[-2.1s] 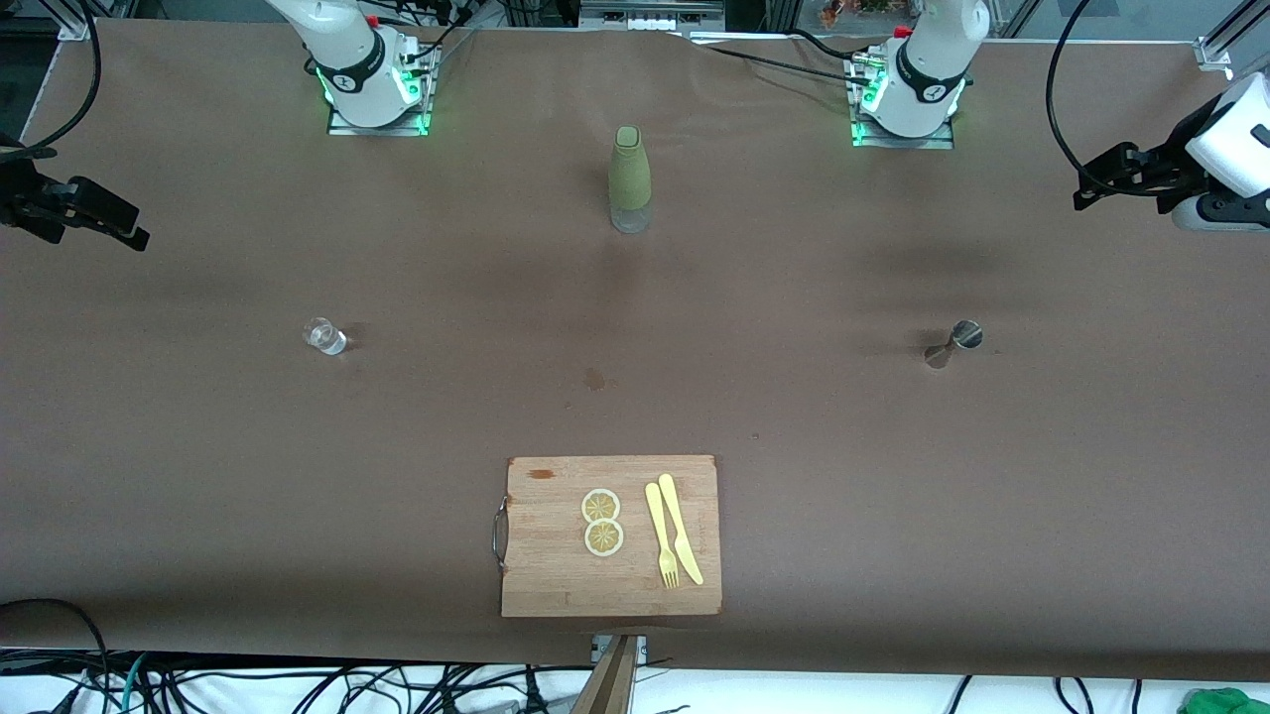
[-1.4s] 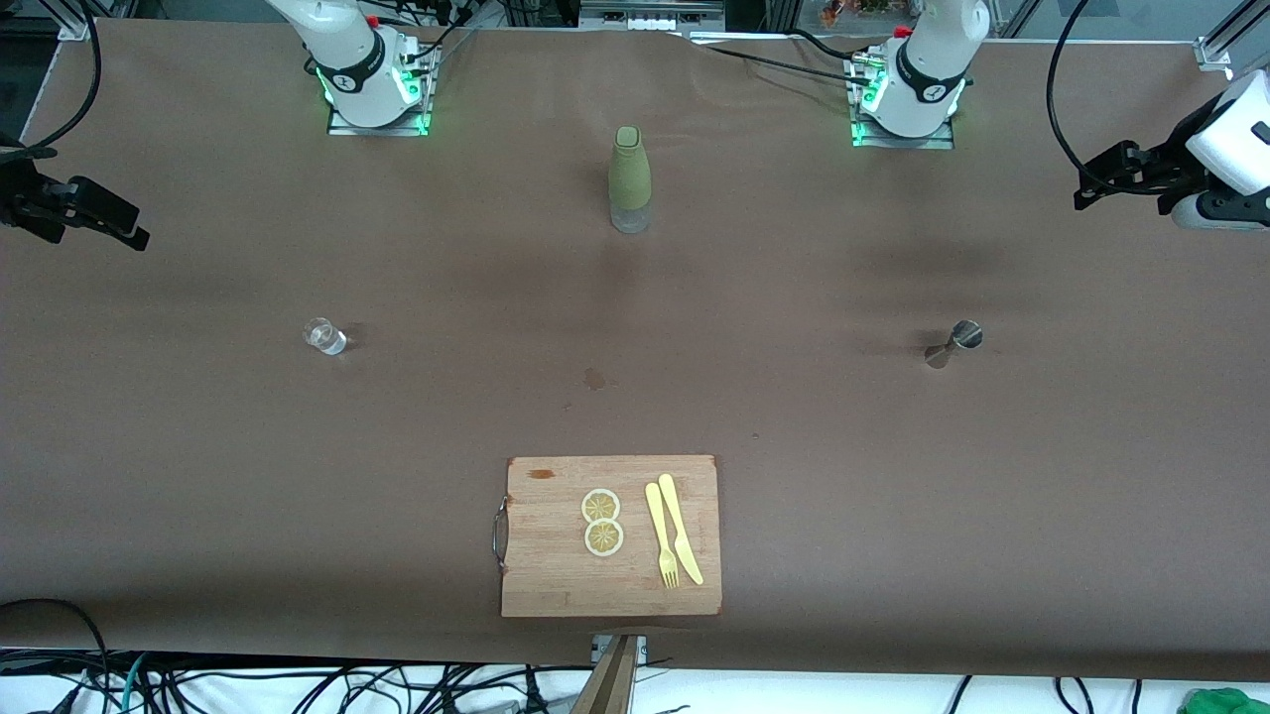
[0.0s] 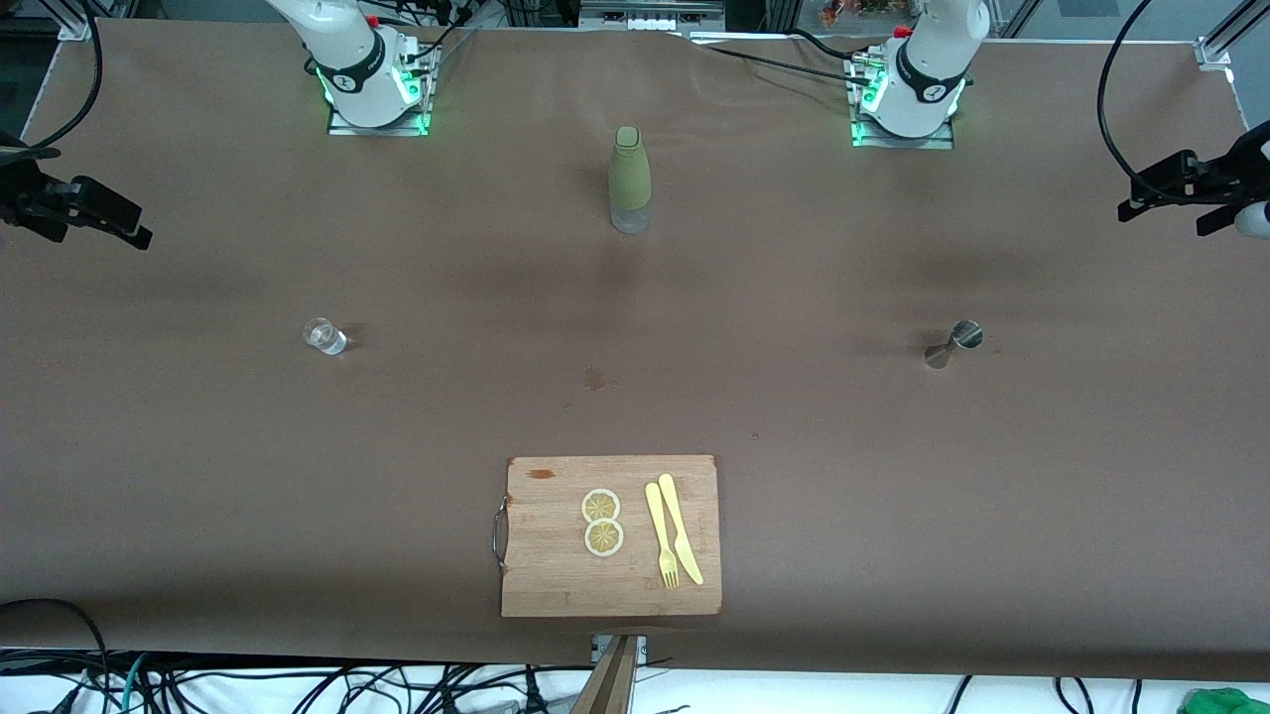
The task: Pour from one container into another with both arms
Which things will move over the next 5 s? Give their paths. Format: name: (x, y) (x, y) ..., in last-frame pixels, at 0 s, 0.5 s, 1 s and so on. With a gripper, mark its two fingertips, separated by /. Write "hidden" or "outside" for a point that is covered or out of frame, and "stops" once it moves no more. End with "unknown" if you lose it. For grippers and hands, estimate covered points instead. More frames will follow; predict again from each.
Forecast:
robot's left gripper: (1122, 214)/(1195, 227) (1126, 211)/(1198, 220) (1133, 211)/(1204, 221) (1149, 228)/(1214, 247) (1140, 253)/(1197, 282) (1121, 273)/(1163, 314) (1090, 291)/(1117, 341) (1043, 305)/(1060, 359) (1008, 317)/(1021, 370) (975, 329)/(990, 379) (947, 331)/(960, 381)
robot's right gripper: (65, 235)/(144, 242) (83, 236)/(162, 238) (82, 242)/(163, 229) (84, 249)/(162, 218) (102, 266)/(163, 215) (135, 290)/(170, 230) (165, 314)/(174, 252) (212, 337)/(211, 278) (253, 357)/(253, 303) (289, 358)/(287, 308) (310, 363)/(307, 314)

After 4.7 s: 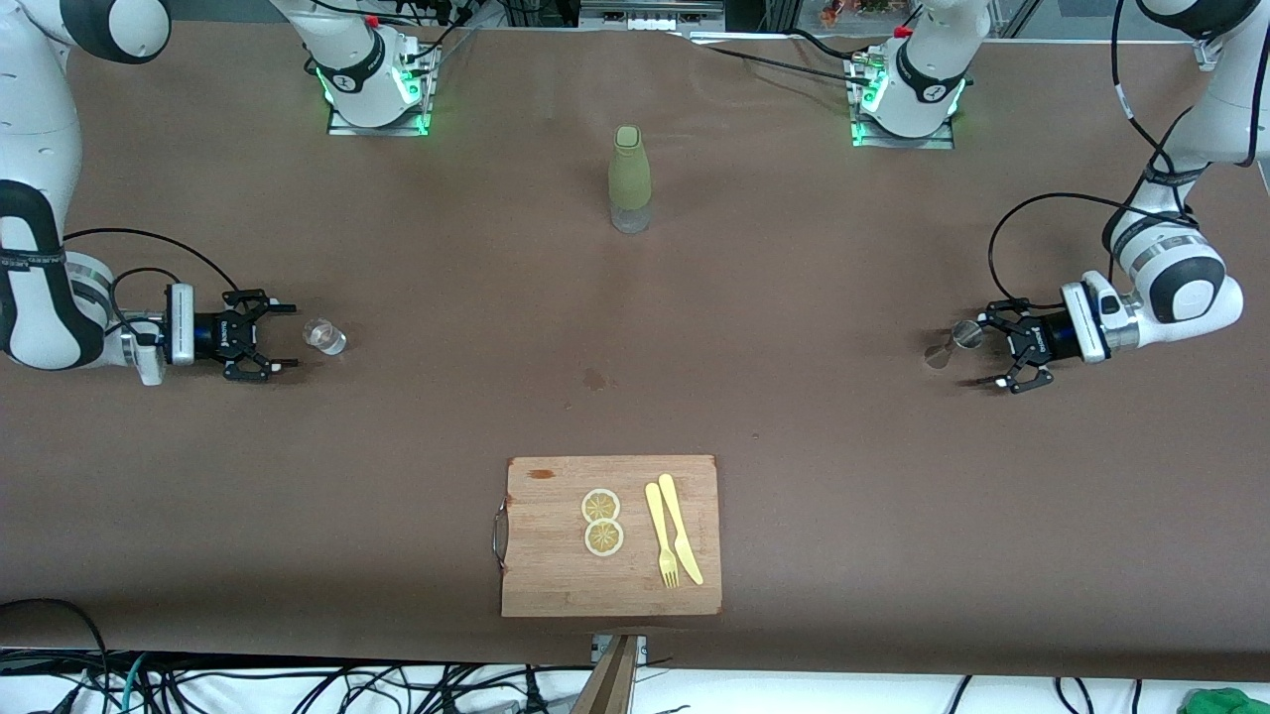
small clear glass: (325, 337) (325, 337) (325, 337) (325, 337) (325, 341) (327, 347) (325, 350) (338, 356) (377, 358) (433, 356) (490, 352)
metal jigger: (952, 345) (952, 345) (952, 345) (952, 345) (952, 349) (946, 351) (930, 352) (884, 356) (815, 361) (744, 358) (698, 356)
robot's left gripper: (962, 332)/(977, 382) (940, 333)/(953, 383) (932, 334)/(946, 383) (926, 339)/(935, 376) (921, 348)/(927, 369) (919, 354)/(921, 362) (907, 358)/(908, 363) (858, 358)/(859, 363) (790, 369)/(790, 374) (711, 357)/(711, 362) (667, 352)/(666, 358)
robot's right gripper: (297, 359)/(295, 310) (316, 363)/(313, 315) (326, 367)/(323, 319) (334, 368)/(330, 321) (340, 357)/(338, 332) (344, 360)/(342, 334) (339, 363)/(333, 335) (354, 366)/(348, 337) (391, 372)/(384, 341) (440, 366)/(433, 334) (498, 364)/(496, 332)

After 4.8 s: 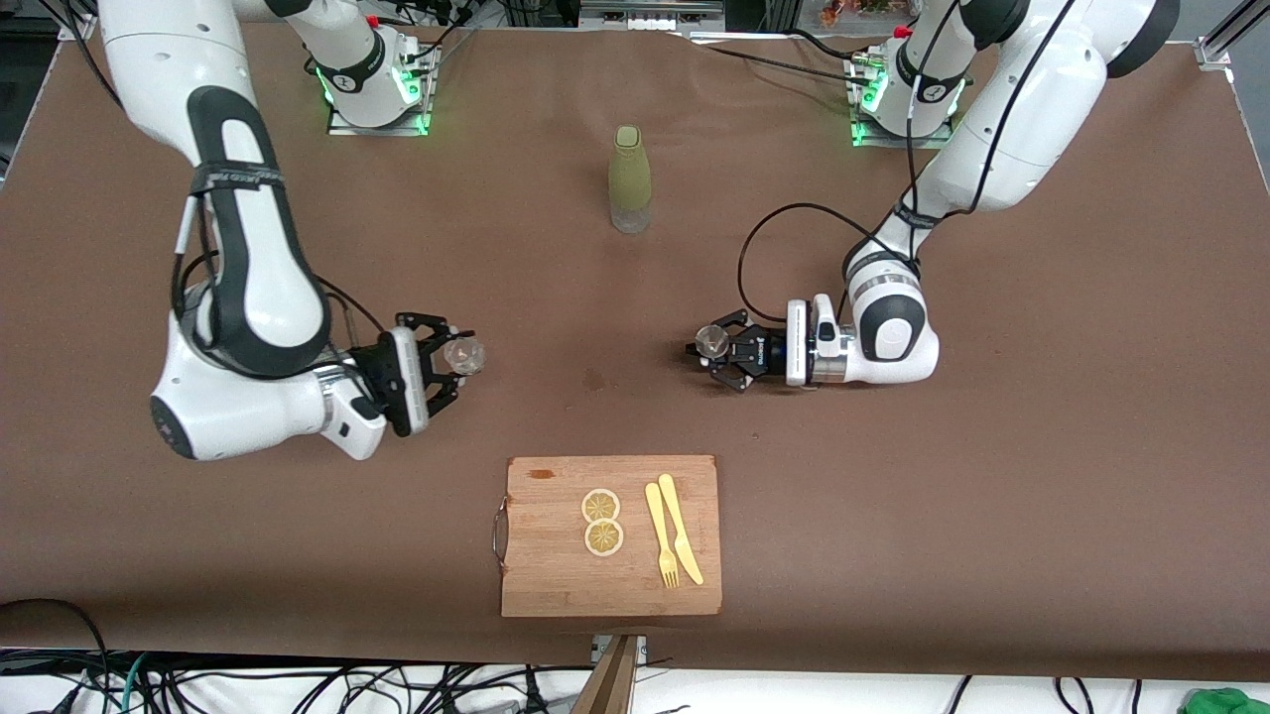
small clear glass: (466, 355) (516, 348) (566, 342) (586, 341) (603, 341) (610, 342) (618, 343) (619, 343) (626, 345) stops
metal jigger: (708, 351) (685, 361) (662, 370) (650, 368) (641, 365) stops
robot's left gripper: (684, 349)/(684, 354) (656, 362)/(656, 367) (639, 373)/(639, 378) (626, 368)/(626, 373) (615, 364)/(615, 368) stops
robot's right gripper: (473, 367)/(469, 335) (522, 361)/(521, 329) (565, 354)/(568, 323) (587, 350)/(593, 319) (593, 353)/(599, 323) (595, 355)/(601, 326) (601, 349)/(607, 320) (599, 347)/(605, 318) (602, 352)/(610, 324) stops

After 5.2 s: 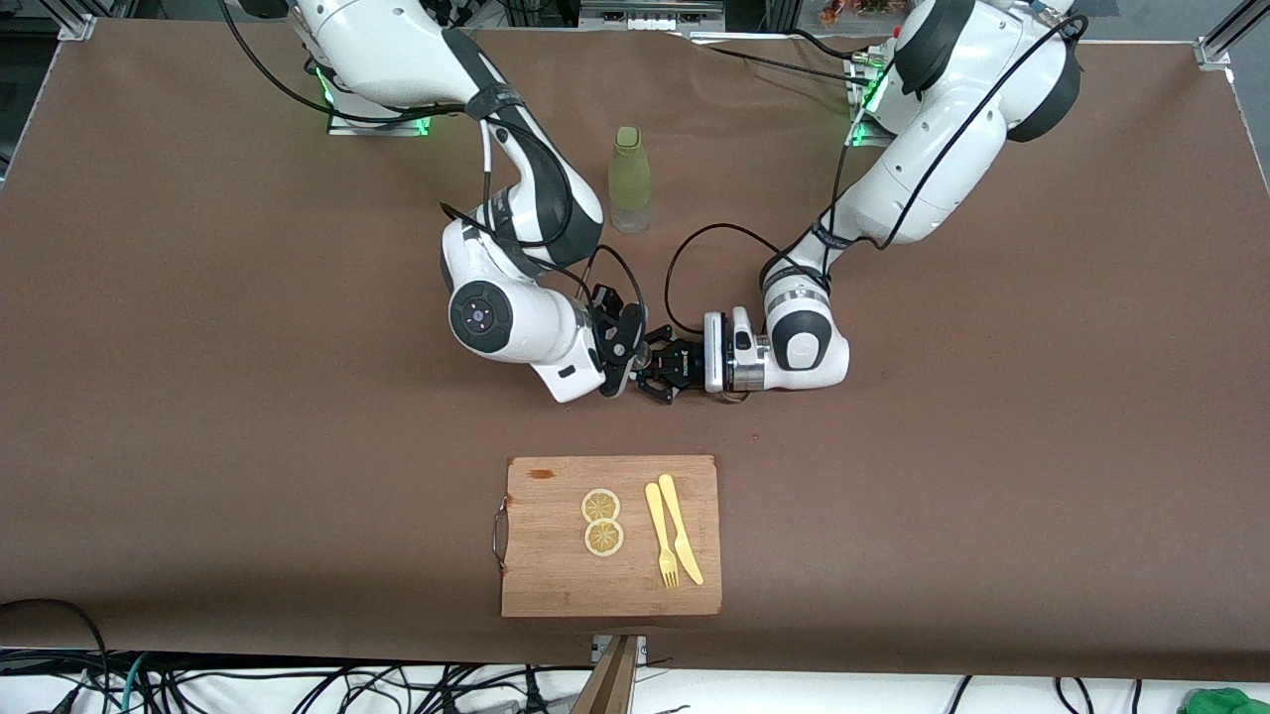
small clear glass: (633, 349) (569, 353) (505, 357) (442, 361) (387, 343) (352, 333) (338, 331) stops
metal jigger: (639, 365) (639, 368) (639, 372) (639, 375) (678, 388) (764, 397) (867, 388) (953, 374) (1009, 364) (1011, 359) (992, 354)
robot's left gripper: (613, 364)/(613, 369) (613, 364)/(613, 369) (615, 370)/(615, 375) (615, 377)/(615, 382) (641, 390)/(641, 395) (725, 402)/(726, 407) (840, 390)/(841, 396) (931, 371)/(932, 376) (982, 368)/(983, 373) (980, 366)/(982, 371) (960, 358)/(961, 363)
robot's right gripper: (610, 353)/(620, 325) (591, 367)/(600, 338) (538, 376)/(544, 346) (453, 371)/(451, 339) (404, 355)/(397, 325) (372, 345)/(362, 319) (354, 340)/(344, 317) (351, 346)/(341, 323) (349, 350)/(339, 325) (324, 358)/(307, 313) (278, 358)/(262, 310)

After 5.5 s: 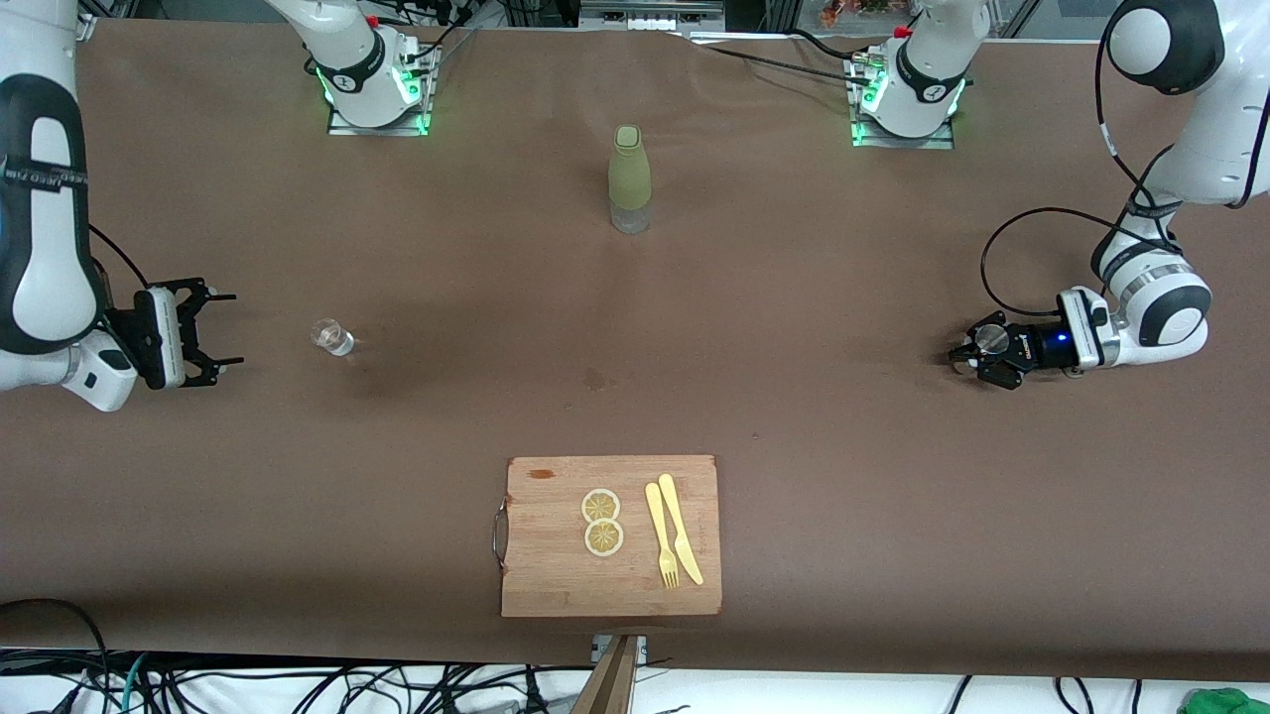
robot's left gripper: (948, 355)/(949, 360) (943, 354)/(944, 358) (941, 352)/(942, 359) (940, 352)/(942, 361) (939, 350)/(942, 363) (941, 338)/(949, 376) (999, 339)/(1011, 390) (1106, 326)/(1123, 383) (1140, 312)/(1164, 373) (1122, 271)/(1163, 322) (1028, 202)/(1093, 220)
robot's right gripper: (238, 357)/(231, 300) (241, 341)/(261, 280) (258, 307)/(303, 255) (200, 245)/(270, 217) (112, 208)/(190, 200) (67, 211)/(148, 214) (59, 242)/(141, 248) stops

